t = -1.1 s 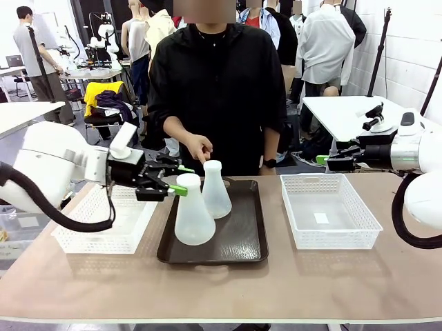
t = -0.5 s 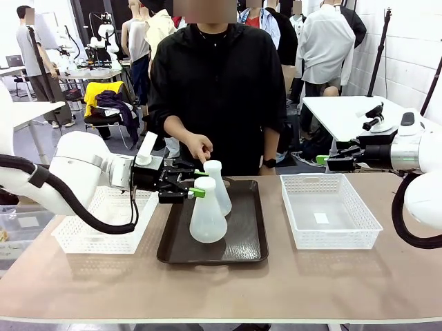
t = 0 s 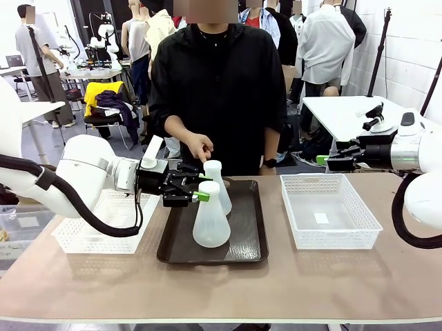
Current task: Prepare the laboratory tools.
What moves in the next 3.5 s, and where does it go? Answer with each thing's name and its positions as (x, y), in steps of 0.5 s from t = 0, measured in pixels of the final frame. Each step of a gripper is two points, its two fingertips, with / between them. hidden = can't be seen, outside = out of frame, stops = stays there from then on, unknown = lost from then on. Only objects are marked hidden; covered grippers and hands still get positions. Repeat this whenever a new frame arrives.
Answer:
robot's left gripper: (210, 198)/(213, 183) (209, 199)/(212, 183) (203, 202)/(209, 180) (195, 200)/(200, 180) stops

